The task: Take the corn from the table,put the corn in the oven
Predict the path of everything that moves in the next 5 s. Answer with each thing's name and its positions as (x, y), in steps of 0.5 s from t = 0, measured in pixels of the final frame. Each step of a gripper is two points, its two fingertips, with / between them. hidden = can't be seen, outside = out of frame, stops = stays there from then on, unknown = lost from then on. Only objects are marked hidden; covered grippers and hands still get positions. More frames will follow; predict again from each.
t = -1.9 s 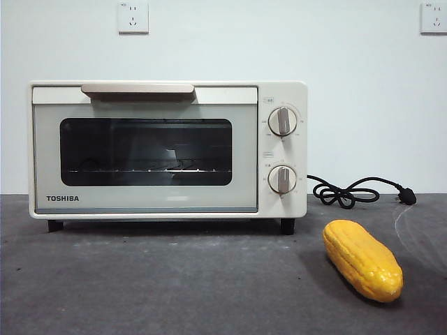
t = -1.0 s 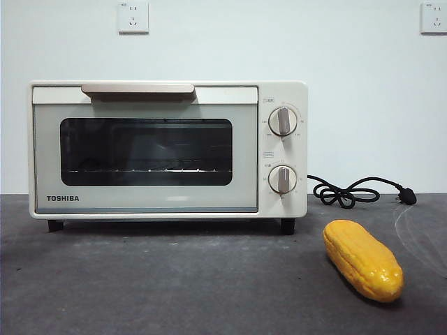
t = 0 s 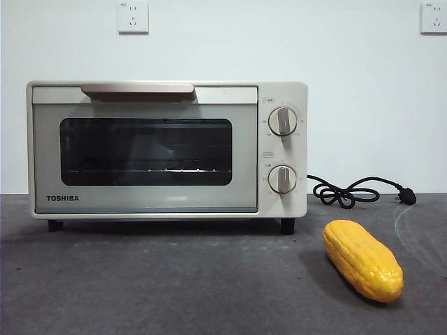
yellow corn cob: (362, 260) (362, 260) (362, 260) (362, 260) (362, 260) (357, 261) (353, 249) (290, 92) hidden hidden hidden
left gripper: outside outside outside outside outside outside outside outside (143, 59)/(146, 56) (136, 71)/(140, 68) (131, 84)/(135, 82)
right gripper: outside outside (303, 113)/(374, 130) (318, 196)/(396, 199) (317, 246)/(397, 254) (334, 255)/(383, 254) (337, 242)/(374, 239) (277, 81)/(315, 82) outside outside outside

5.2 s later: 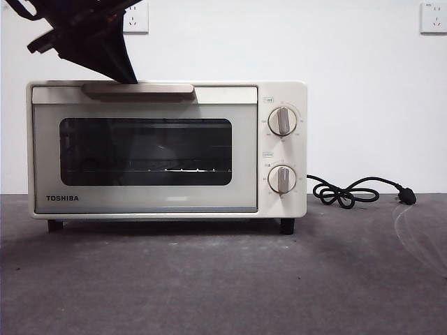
yellow corn cob: hidden hidden hidden hidden hidden hidden (93, 32) (104, 99) (146, 134) (165, 139) (167, 140)
oven door with glass window: (145, 149) (143, 149) (134, 177) (133, 225) stops
left gripper: (133, 85)/(137, 83) (132, 89)/(136, 87) (93, 169)/(99, 165) (140, 123)/(146, 120) outside outside outside outside outside outside outside
right gripper: outside outside outside outside outside outside (89, 38)/(112, 29) (107, 111)/(123, 97) (151, 147)/(161, 130) (170, 151)/(178, 135) (170, 158)/(180, 133)

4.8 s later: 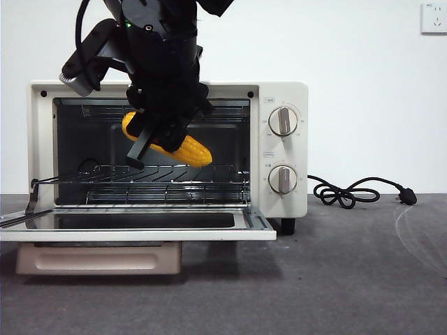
yellow corn cob: (166, 140) (168, 141) (175, 139) (177, 133) (176, 134) (175, 162) stops
right gripper: (172, 153)/(180, 135) (167, 165)/(182, 130) (163, 174)/(188, 127) (158, 169)/(187, 118) (147, 145)/(179, 93) (149, 119)/(185, 70) outside outside outside outside outside

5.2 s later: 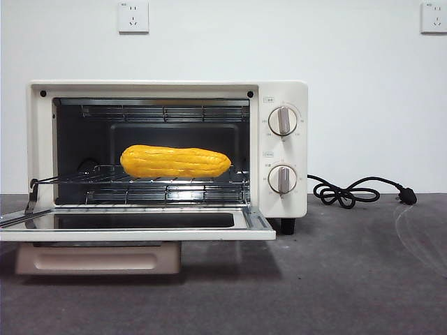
yellow corn cob: (175, 162) (177, 161) (182, 152) (186, 156) stops
oven door with glass window: (133, 226) (134, 222) (139, 172) (145, 149) stops
left gripper: outside outside outside (37, 53)/(37, 50) (40, 22)/(40, 19) outside outside outside outside outside outside

